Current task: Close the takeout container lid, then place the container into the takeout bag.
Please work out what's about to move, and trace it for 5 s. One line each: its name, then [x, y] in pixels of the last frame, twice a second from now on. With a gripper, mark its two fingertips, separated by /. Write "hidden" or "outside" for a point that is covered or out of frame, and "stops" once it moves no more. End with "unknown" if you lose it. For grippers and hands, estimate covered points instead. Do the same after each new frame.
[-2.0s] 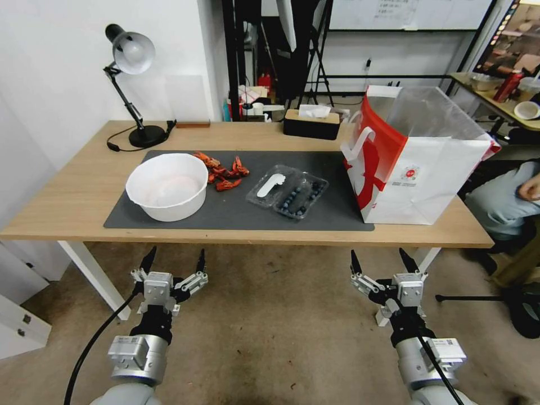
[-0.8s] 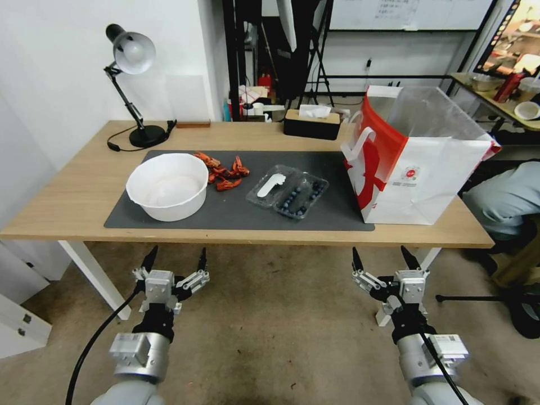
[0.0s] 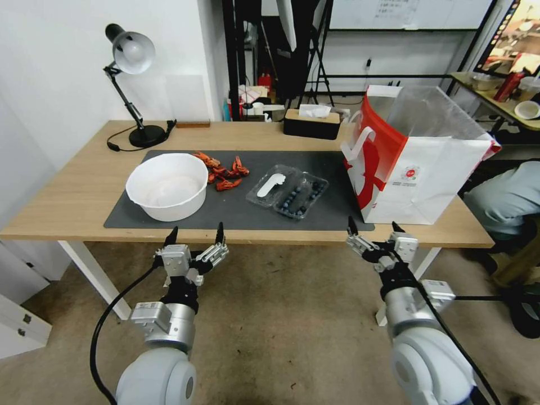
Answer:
robot's left gripper: [179, 228]/[222, 224] [184, 227]/[225, 223] [177, 227]/[219, 222] [176, 226]/[218, 221] [175, 227]/[217, 222] [175, 226]/[217, 221] [176, 226]/[218, 221] [175, 226]/[217, 220] [172, 226]/[214, 220] [181, 226]/[222, 222] [232, 223]/[258, 208]
robot's right gripper: [393, 223]/[351, 218] [348, 215]/[312, 208] [331, 211]/[296, 204] [335, 219]/[301, 210] [336, 220]/[302, 211] [342, 220]/[308, 211] [355, 219]/[321, 209] [356, 205]/[321, 195] [391, 209]/[343, 215] [396, 237]/[348, 240] [398, 241]/[351, 241]

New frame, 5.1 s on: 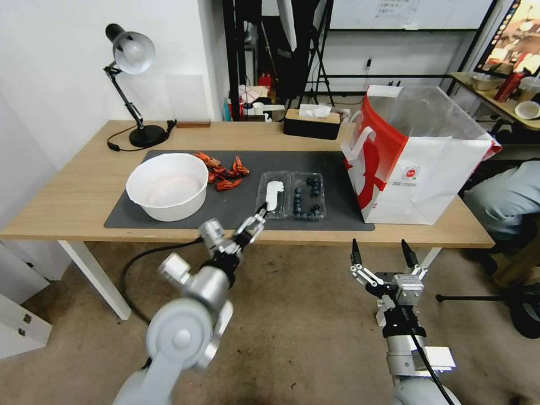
clear plastic takeout container: [290, 196] [290, 196] [290, 196] [290, 195] [290, 191] [296, 188] [301, 189] [305, 192] stops
robot's left gripper: [244, 224]/[266, 205] [285, 219]/[298, 190] [281, 221]/[294, 192] [275, 218]/[288, 191] [269, 206]/[287, 184] [271, 190]/[295, 177] [284, 188]/[303, 170] [295, 194]/[307, 170] [296, 196]/[304, 189] [299, 195]/[300, 195] [299, 197]/[300, 197]
robot's right gripper: [401, 241]/[354, 241] [414, 241]/[366, 238] [417, 236]/[369, 233] [419, 236]/[370, 232] [419, 235]/[370, 232] [419, 236]/[370, 232] [422, 234]/[373, 230] [427, 231]/[377, 227] [415, 216]/[375, 204] [382, 220]/[354, 201] [355, 209]/[333, 187]

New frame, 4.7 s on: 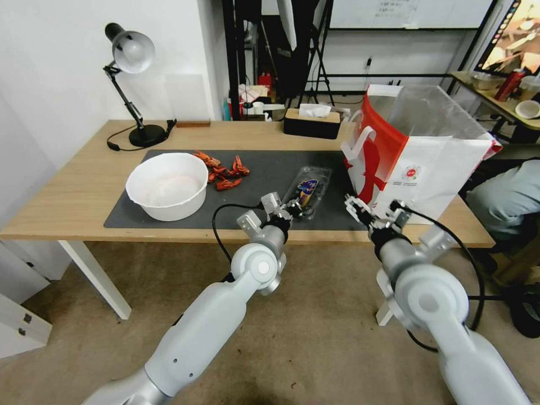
clear plastic takeout container: [306, 193] [306, 193] [305, 193] [307, 194] [311, 197] [312, 197] [314, 197] [316, 197] [316, 160] [362, 87] [419, 73]
robot's left gripper: [301, 196]/[301, 196] [298, 197]/[298, 197] [296, 197]/[296, 197] [294, 198]/[294, 198] [293, 195]/[293, 195] [270, 184]/[281, 183] [218, 204]/[250, 211] [183, 226]/[220, 230] [175, 238]/[213, 240] [177, 236]/[215, 239] [183, 236]/[220, 239]
robot's right gripper: [369, 212]/[345, 190] [346, 206]/[324, 185] [331, 204]/[310, 183] [321, 203]/[309, 192] [315, 199]/[314, 198] [316, 198]/[316, 198] [318, 198]/[318, 198] [322, 198]/[321, 198] [315, 174]/[315, 174] [356, 87]/[355, 87] [455, 53]/[455, 53]

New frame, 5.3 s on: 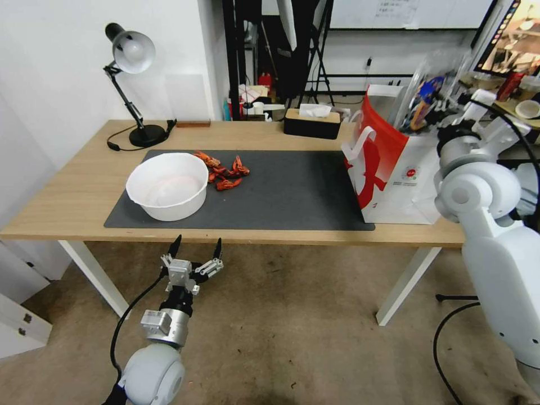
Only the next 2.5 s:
robot's right gripper: [442, 90]/[441, 90] [449, 97]/[428, 86] [408, 108]/[375, 100] [406, 179]/[360, 185] [403, 235]/[361, 237] [395, 240]/[354, 241]

